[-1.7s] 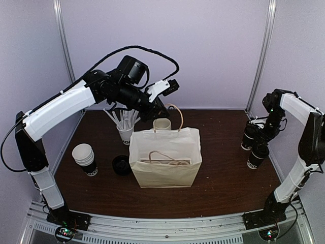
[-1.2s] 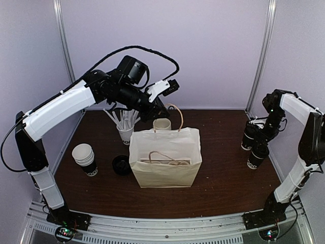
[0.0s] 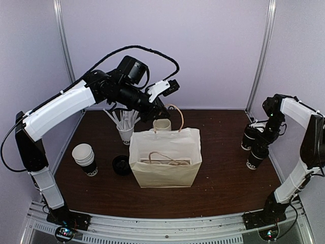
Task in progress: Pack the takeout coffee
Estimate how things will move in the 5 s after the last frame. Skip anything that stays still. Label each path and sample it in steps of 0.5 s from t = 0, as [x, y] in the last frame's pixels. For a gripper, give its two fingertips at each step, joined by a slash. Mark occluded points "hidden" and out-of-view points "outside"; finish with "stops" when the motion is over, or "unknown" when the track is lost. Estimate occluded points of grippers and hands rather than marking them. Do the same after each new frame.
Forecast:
white paper bag with handles: [165, 158] [165, 156] [165, 155] [163, 155] [161, 158] [162, 160] [162, 160] [161, 164] [166, 186] [170, 186] [173, 186]
black lidded coffee cup: [257, 157] [248, 141] [225, 124] [204, 122] [197, 124] [194, 118] [176, 147] hidden hidden hidden hidden
brown cardboard cup carrier: [166, 166] [166, 166] hidden hidden [165, 167] [162, 169] [162, 169] [161, 172] [162, 181] [164, 181] [165, 182]
robot's left gripper: [169, 117]/[169, 117] [168, 114]/[169, 114] [165, 103]/[165, 104] [170, 109]/[170, 109] [171, 112]/[171, 112] [171, 114]/[172, 115] [171, 113]/[171, 113] [151, 95]/[161, 107] [128, 96]/[140, 110] [122, 104]/[133, 117] [123, 118]/[134, 131]
robot's right gripper: [257, 153]/[265, 146] [254, 133]/[260, 125] [234, 121]/[236, 109] [221, 122]/[218, 105] [210, 132]/[206, 111] [211, 126]/[207, 102] [186, 150]/[178, 129] [191, 175]/[177, 154] [197, 188]/[181, 171] [197, 192]/[181, 177] [193, 187]/[178, 172]

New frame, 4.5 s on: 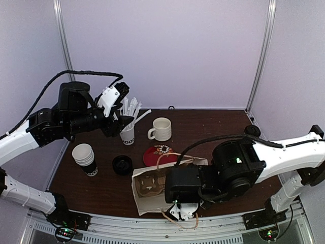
white paper bag with handles: [171, 186] [173, 186] [174, 186] [174, 186] [176, 186] [175, 186] [175, 185] [173, 181] [170, 177] [173, 179] [176, 182]
black lidded coffee cup: hidden hidden [181, 179] [180, 179] [184, 181] [193, 176] [185, 177] [176, 179] [166, 172] [162, 178] [170, 182]
robot's left gripper: [121, 105]/[133, 119] [124, 118]/[134, 132] [127, 124]/[136, 137] [135, 132]/[141, 145] [150, 152]/[151, 164] [156, 162]/[156, 172] [157, 163]/[157, 173] [156, 162]/[157, 172] [137, 131]/[141, 146] [136, 135]/[142, 150] [132, 137]/[138, 151]
robot's right gripper: [197, 192]/[181, 178] [193, 187]/[178, 171] [195, 187]/[181, 174] [193, 189]/[180, 174] [203, 188]/[189, 174] [206, 182]/[195, 166] [196, 184]/[186, 168] [190, 180]/[180, 163] [181, 178]/[172, 160] [173, 188]/[163, 169] [186, 190]/[176, 173]

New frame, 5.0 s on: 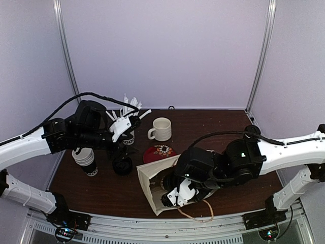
white paper bag with handles: [177, 182] [177, 182] [177, 181] [177, 180] [177, 180] [177, 179] [178, 179] [179, 178] [178, 174] [178, 171] [172, 166]
black lidded coffee cup: [172, 182] [173, 180] [175, 178] [177, 175] [177, 175] [183, 172] [182, 171] [181, 170] [180, 170] [179, 170] hidden
brown cardboard cup carrier: [170, 179] [171, 179] [172, 179] [173, 178] hidden [173, 178] [173, 178] [173, 178] [173, 177] [173, 176] [170, 172]
robot's left gripper: [132, 137]/[138, 152] [132, 139]/[138, 153] [136, 127]/[141, 140] [164, 148]/[167, 166] [171, 161]/[178, 176] [168, 163]/[172, 172] [166, 163]/[169, 173] [166, 164]/[169, 173] [164, 165]/[167, 174] [160, 158]/[165, 172] [133, 134]/[141, 150]
robot's right gripper: [187, 189]/[176, 172] [193, 181]/[184, 164] [192, 180]/[182, 164] [191, 180]/[182, 163] [191, 180]/[182, 163] [196, 181]/[188, 164] [196, 180]/[188, 163] [193, 179]/[186, 162] [191, 177]/[184, 160] [189, 178]/[182, 162] [183, 173]/[177, 156]

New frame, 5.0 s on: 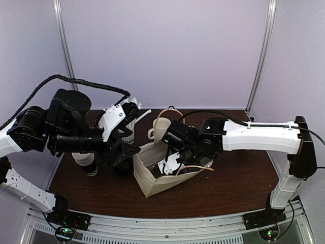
white paper bag with handles: [171, 166] [169, 158] [167, 157] [167, 155] [170, 158] [174, 163] [175, 159] [178, 155] [180, 155] [189, 158] [193, 161]
robot's left gripper: [131, 133]/[139, 149] [119, 129]/[128, 145] [118, 128]/[128, 142] [118, 128]/[128, 142] [130, 130]/[140, 144] [148, 130]/[156, 138] [157, 130]/[161, 132] [164, 129]/[165, 130] [166, 130]/[167, 131] [174, 131]/[174, 131] [178, 134]/[179, 135]
robot's right gripper: [183, 172]/[177, 156] [181, 166]/[177, 151] [179, 167]/[176, 153] [179, 167]/[176, 151] [183, 174]/[178, 154] [187, 175]/[181, 155] [189, 165]/[180, 142] [192, 145]/[183, 121] [241, 114]/[247, 101] [249, 127]/[260, 119] [249, 132]/[259, 126]

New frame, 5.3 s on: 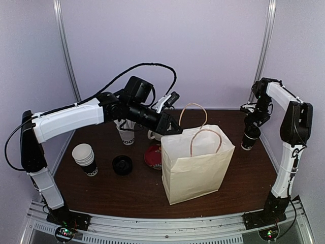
black lidded coffee cup: [250, 138] [251, 139] [255, 145] [241, 181] [218, 193] [158, 202] hidden [149, 196] stops
robot's left gripper: [178, 131]/[182, 132] [175, 128]/[180, 130] [166, 121]/[172, 124] [145, 109]/[153, 113] [123, 98]/[133, 103] [113, 103]/[122, 108] [105, 107]/[114, 113] [108, 127]/[116, 137] [138, 174]/[140, 200] [147, 178]/[148, 202] [150, 182]/[150, 202]
robot's right gripper: [248, 132]/[259, 126] [249, 133]/[258, 129] [256, 142]/[263, 134] [254, 184]/[248, 168] [233, 189]/[220, 173] [166, 206]/[155, 188] [156, 205]/[147, 181] [161, 189]/[147, 157] [212, 125]/[201, 91] [223, 120]/[218, 94] [221, 120]/[216, 95]

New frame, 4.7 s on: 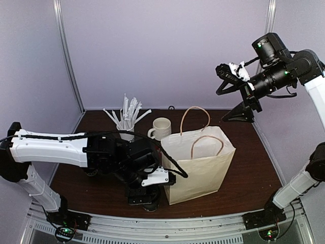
white paper bag with handles: [196, 163] [196, 163] [197, 163] [197, 162] [197, 162] [196, 163] [197, 163] [204, 160] [211, 158] [216, 159] [216, 167]
black lidded coffee cup: [149, 196] [149, 196] [149, 196] [149, 196] [148, 196] [145, 195] [138, 180] [150, 161] [161, 142] [169, 129] hidden
robot's left gripper: [149, 180]/[150, 203] [150, 182]/[150, 201] [150, 179]/[150, 202] [149, 180]/[149, 202] [149, 182]/[149, 202] [144, 183]/[144, 201] [130, 161]/[131, 182] [124, 136]/[126, 159] [142, 118]/[145, 143] [175, 127]/[173, 156] [195, 157]/[186, 183]
robot's right gripper: [223, 119]/[218, 93] [220, 122]/[215, 96] [220, 122]/[215, 97] [219, 123]/[214, 98] [219, 122]/[213, 98] [215, 115]/[212, 95] [196, 117]/[196, 114] [222, 100]/[222, 100] [220, 124]/[220, 124] [227, 143]/[227, 142] [230, 149]/[230, 149]

